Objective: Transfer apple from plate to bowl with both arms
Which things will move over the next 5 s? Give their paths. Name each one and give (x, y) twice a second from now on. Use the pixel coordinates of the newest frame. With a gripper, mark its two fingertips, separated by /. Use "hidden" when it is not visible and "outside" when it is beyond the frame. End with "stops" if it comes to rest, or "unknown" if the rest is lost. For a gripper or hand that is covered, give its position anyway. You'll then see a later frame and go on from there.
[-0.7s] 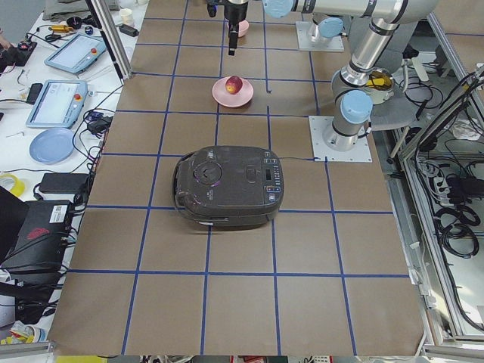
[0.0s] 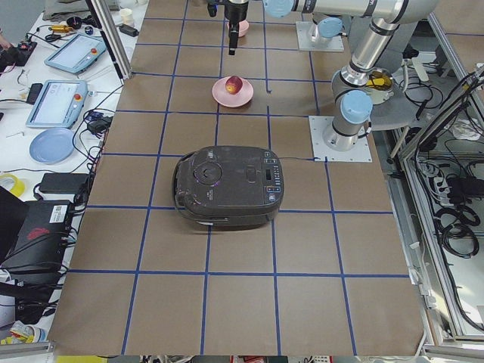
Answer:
red apple: (234, 85) (234, 85) (234, 85) (234, 85) (234, 85) (234, 85) (234, 85) (229, 79) (225, 73) (222, 60) (221, 49)
left gripper: (231, 55)/(231, 49) (233, 56)/(233, 50) (234, 58)/(234, 51) (233, 62)/(233, 55) (229, 72)/(229, 65) (229, 80)/(230, 72) (231, 88)/(231, 80) (227, 84)/(227, 76) (222, 78)/(223, 70) (221, 66)/(221, 58) (221, 55)/(221, 46)

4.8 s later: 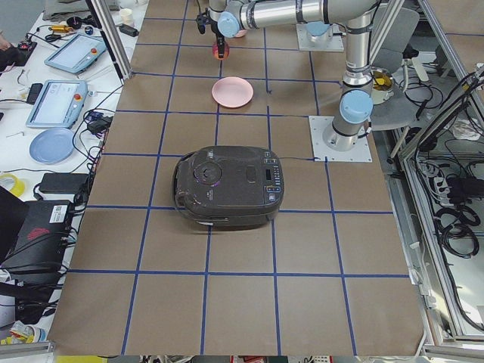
red apple: (221, 51) (221, 46) (221, 41) (222, 37) (225, 38) (228, 38) (231, 42) (234, 50) (236, 55) stops
pink bowl: (236, 29) (235, 35) (234, 42) (233, 48) (235, 52) (236, 56) stops
left gripper: (221, 57)/(221, 48) (222, 52)/(222, 44) (222, 48)/(222, 40) (223, 44)/(223, 36) (226, 44)/(226, 36) (229, 44)/(229, 36) (233, 48)/(233, 40) (237, 55)/(237, 48) (237, 55)/(237, 48) (233, 49)/(232, 42) (228, 42)/(228, 36)
right gripper: (236, 24)/(236, 21) (235, 31)/(235, 28) (235, 38)/(234, 34) (234, 43)/(234, 40) (234, 39)/(234, 35) (234, 34)/(234, 30) (234, 32)/(234, 27) outside outside outside outside

